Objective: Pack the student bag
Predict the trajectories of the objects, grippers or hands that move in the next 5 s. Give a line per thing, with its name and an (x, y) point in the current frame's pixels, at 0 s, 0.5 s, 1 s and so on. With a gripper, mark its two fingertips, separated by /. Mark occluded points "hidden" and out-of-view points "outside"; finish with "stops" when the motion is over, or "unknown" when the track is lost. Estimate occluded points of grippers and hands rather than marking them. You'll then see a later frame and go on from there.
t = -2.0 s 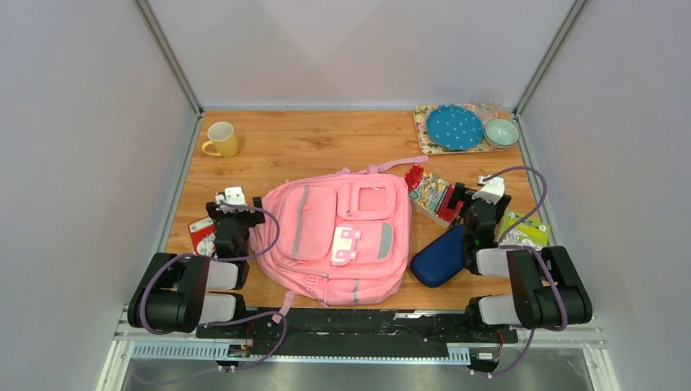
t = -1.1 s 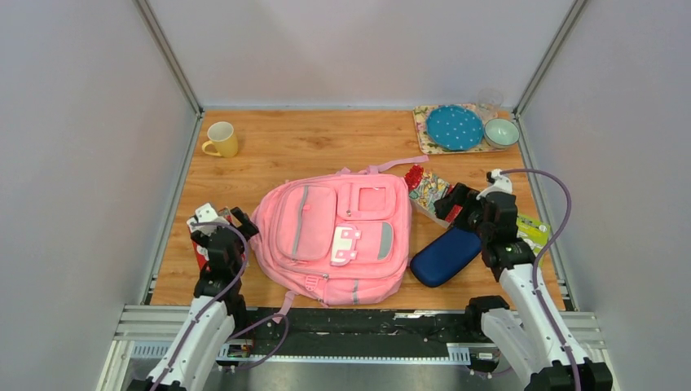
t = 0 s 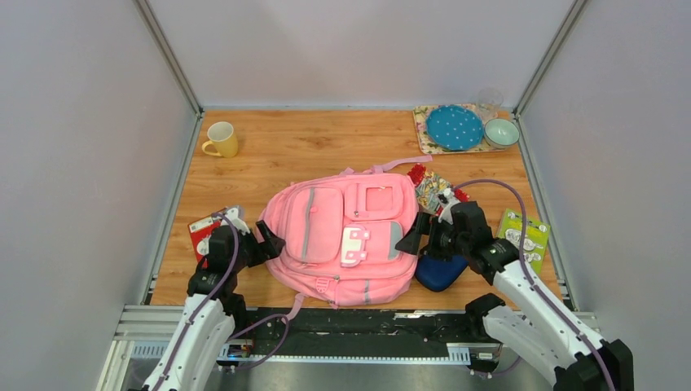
pink backpack: (341, 238) (341, 234) (343, 216) (344, 214) (341, 206) (338, 197) (337, 194) (337, 193) (336, 189) (328, 200) (328, 201)
robot's left gripper: (261, 250)/(283, 242) (264, 251)/(286, 243) (259, 242)/(283, 237) (273, 251)/(295, 249) (298, 269)/(317, 274) (306, 266)/(324, 272) (314, 254)/(327, 258) (322, 253)/(323, 254) (318, 254)/(318, 254) (316, 262)/(316, 262) (324, 260)/(324, 260)
robot's right gripper: (397, 246)/(419, 250) (396, 237)/(398, 238) (395, 216)/(397, 217) (396, 215)/(399, 216) (391, 205)/(394, 206) (385, 195)/(387, 197) (381, 193)/(384, 194) (380, 192)/(382, 193) (382, 187)/(384, 188) (389, 187)/(412, 198) (375, 251)/(395, 262)

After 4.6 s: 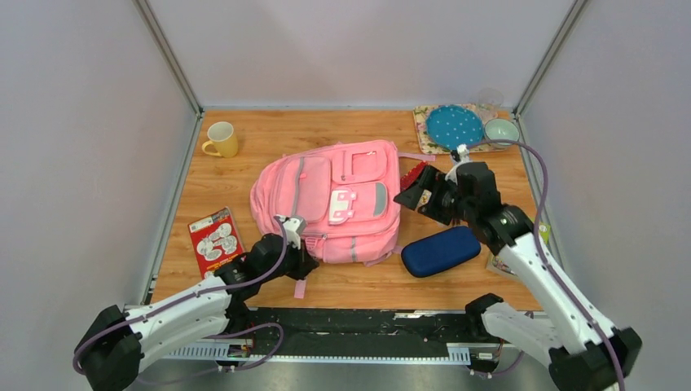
pink backpack: (327, 202) (329, 200) (329, 198) (332, 194) (333, 196) (327, 201) (330, 205) (331, 199) (339, 186) (315, 198) (317, 204)
robot's left gripper: (318, 262)/(318, 262) (327, 261)/(327, 261) (334, 259)/(334, 259) (327, 263)/(327, 263) (318, 267)/(318, 267) (324, 272)/(324, 272) (334, 271)/(334, 271) (335, 268)/(335, 268) (313, 264)/(313, 264) (318, 272)/(318, 272) (329, 274)/(329, 274)
robot's right gripper: (395, 199)/(417, 209) (367, 254)/(387, 266) (357, 242)/(365, 250) (368, 231)/(368, 231) (372, 208)/(385, 214) (368, 234)/(385, 243) (343, 249)/(360, 263) (348, 242)/(349, 243) (367, 211)/(369, 211) (358, 199)/(377, 202) (350, 242)/(367, 249)

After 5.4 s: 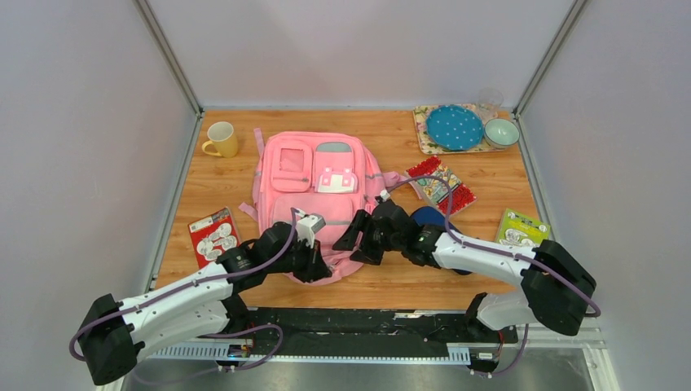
robot's left gripper: (331, 273)/(331, 273) (331, 273)/(331, 273) (331, 273)/(331, 273) (301, 266)/(301, 266) (273, 251)/(273, 251) (257, 244)/(283, 248) (302, 236)/(322, 252) (246, 229)/(278, 231) (202, 234)/(232, 219) (197, 268)/(214, 242) (198, 267)/(213, 241)
robot's right gripper: (334, 246)/(350, 255) (341, 249)/(355, 260) (347, 248)/(347, 248) (370, 220)/(370, 220) (366, 217)/(366, 217) (363, 213)/(363, 213) (359, 214)/(359, 214) (365, 205)/(385, 213) (307, 232)/(329, 232) (260, 233)/(282, 228) (239, 236)/(260, 230)

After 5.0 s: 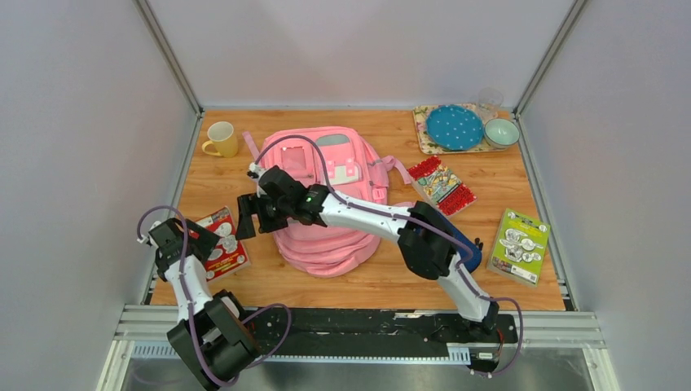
red book with white bubbles: (219, 244) (223, 241) (228, 237) (234, 233) (241, 222) (249, 204) (268, 190) (335, 198) (348, 214) (344, 235) (339, 235)
robot's left gripper: (198, 267)/(213, 241) (203, 262)/(218, 238) (208, 256)/(218, 240) (215, 252)/(221, 242) (215, 255)/(225, 238) (184, 223)/(195, 202) (188, 183)/(208, 166) (281, 195)/(291, 195) (313, 209)/(319, 213) (327, 210)/(329, 215) (329, 216)/(330, 217)
robot's right gripper: (239, 236)/(260, 230) (237, 244)/(257, 239) (249, 244)/(255, 243) (247, 244)/(254, 244) (251, 244)/(251, 244) (251, 244)/(251, 244) (290, 202)/(290, 202) (360, 221)/(360, 221) (365, 240)/(365, 240) (362, 261)/(362, 261) (369, 249)/(384, 247)

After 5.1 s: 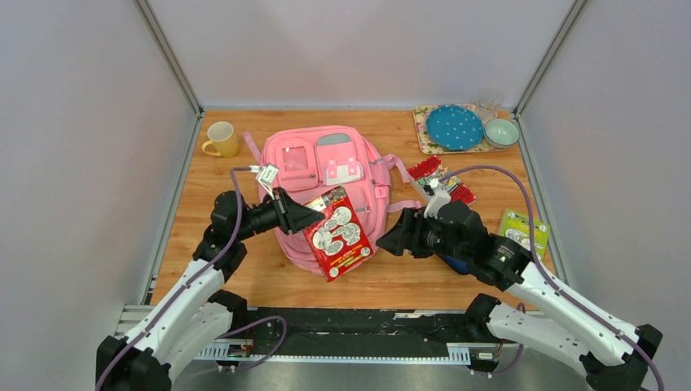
red book with white bubbles: (337, 233) (338, 226) (337, 223) (346, 219) (396, 215) (426, 225) (430, 228) (432, 229) (424, 233) (414, 238) (404, 243)
robot's left gripper: (322, 214)/(324, 214) (318, 209)/(319, 209) (315, 204)/(315, 204) (316, 205)/(316, 205) (311, 204)/(324, 210) (325, 243)/(339, 258) (333, 242)/(348, 257) (341, 243)/(352, 255) (345, 250)/(347, 251) (344, 241)/(344, 241) (350, 215)/(350, 215)
robot's right gripper: (377, 243)/(396, 243) (363, 255)/(376, 259) (355, 236)/(364, 244) (353, 229)/(353, 229) (406, 225)/(407, 226) (436, 234)/(438, 236) (437, 237)/(440, 239) (440, 240)/(442, 242) (439, 241)/(441, 243) (439, 247)/(441, 248) (420, 251)/(422, 253)

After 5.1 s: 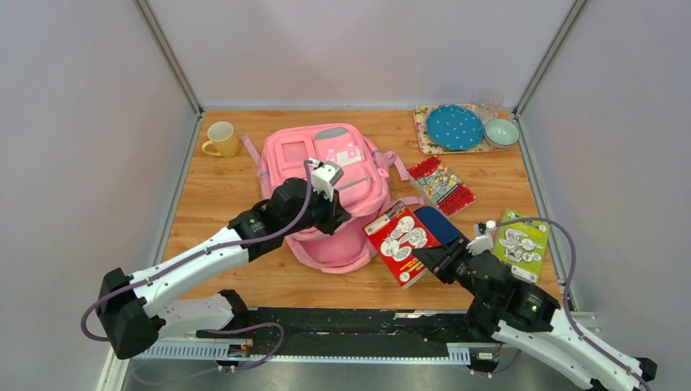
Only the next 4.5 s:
pink backpack: (325, 197) (326, 199) (325, 201) (321, 204) (319, 207) (318, 209) (316, 213) stops
red book with white bubbles: (403, 244) (368, 227) (351, 217) hidden hidden hidden hidden hidden hidden hidden
robot's left gripper: (350, 215)/(350, 215) (356, 211)/(356, 211) (353, 209)/(353, 209) (347, 207)/(347, 207) (342, 209)/(342, 209) (339, 211)/(339, 211) (324, 225)/(324, 225) (313, 226)/(330, 236) (371, 193)/(389, 202) (410, 192)/(428, 196)
robot's right gripper: (414, 252)/(416, 254) (376, 240)/(378, 242) (345, 198)/(346, 200) (324, 189)/(328, 202) (329, 202)/(339, 219) (324, 214)/(327, 219) (354, 224)/(368, 231) (420, 200)/(448, 213) (447, 166)/(471, 185) (456, 159)/(478, 176)

